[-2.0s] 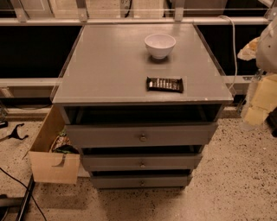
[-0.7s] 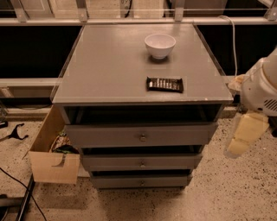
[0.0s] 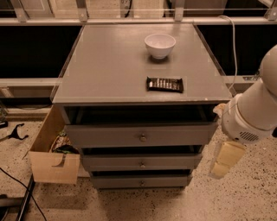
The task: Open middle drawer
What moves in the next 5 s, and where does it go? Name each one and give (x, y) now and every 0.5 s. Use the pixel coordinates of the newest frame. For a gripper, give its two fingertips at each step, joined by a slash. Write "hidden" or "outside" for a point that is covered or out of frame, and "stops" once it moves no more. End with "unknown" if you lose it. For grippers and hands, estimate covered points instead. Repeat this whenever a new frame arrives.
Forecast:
robot gripper: (214, 110)/(213, 177) (212, 117)/(213, 182) (204, 133)/(206, 195) (199, 142)/(200, 201) (194, 148)/(195, 204) (184, 154)/(186, 207) (178, 156)/(180, 206) (175, 155)/(176, 203) (174, 156)/(174, 203) (171, 154)/(171, 199) (168, 152)/(168, 196)

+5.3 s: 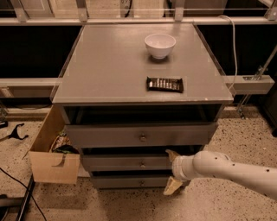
robot gripper: (166, 151)/(166, 193) (163, 148)/(163, 189) (162, 147)/(162, 186) (162, 147)/(162, 185) (162, 148)/(161, 184) (163, 148)/(162, 185) (164, 149)/(164, 186) (166, 150)/(165, 187) (167, 151)/(167, 188) (170, 152)/(170, 190) (174, 154)/(173, 192)

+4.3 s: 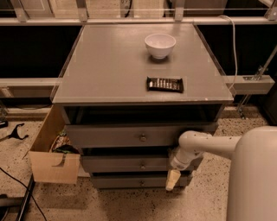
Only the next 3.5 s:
grey middle drawer: (142, 162) (142, 163) (142, 164) (142, 166) (142, 168) (142, 170) (142, 172) (142, 174)
robot gripper: (169, 151)/(168, 189) (173, 153)/(172, 191) (176, 155)/(175, 193) (179, 157)/(179, 196) (178, 160)/(181, 200) (175, 164)/(183, 204) (173, 167)/(184, 208) (172, 171)/(186, 212)

